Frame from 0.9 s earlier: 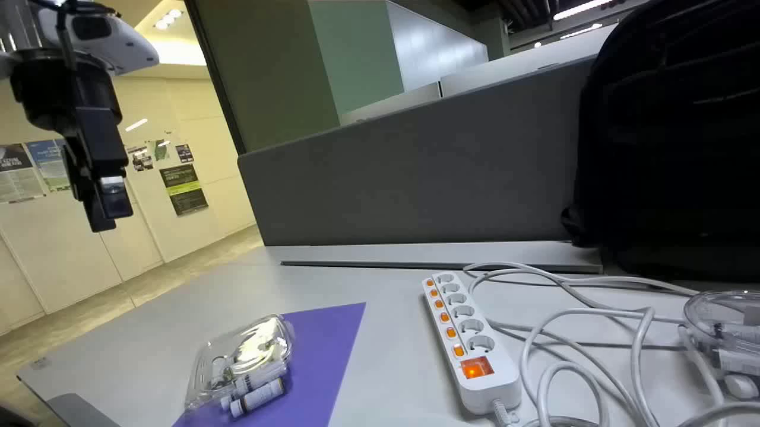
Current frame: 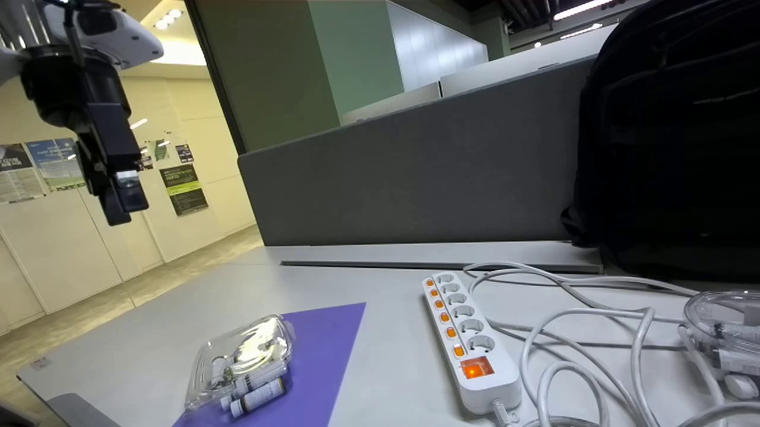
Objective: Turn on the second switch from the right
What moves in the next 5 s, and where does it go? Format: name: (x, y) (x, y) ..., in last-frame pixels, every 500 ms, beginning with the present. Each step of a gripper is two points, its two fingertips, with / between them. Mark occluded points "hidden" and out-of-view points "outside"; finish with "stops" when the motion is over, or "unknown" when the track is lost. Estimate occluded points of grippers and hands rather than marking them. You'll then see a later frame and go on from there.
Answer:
black robot gripper: (137, 209)/(120, 222) (234, 175)/(217, 186) (326, 177)/(308, 182) (381, 206)/(368, 203) (397, 213)/(390, 210) (414, 224)/(412, 222) (437, 255)/(435, 253) (455, 285)/(452, 282) (448, 310)/(445, 307) (441, 335)/(438, 332) (448, 340)/(446, 337)

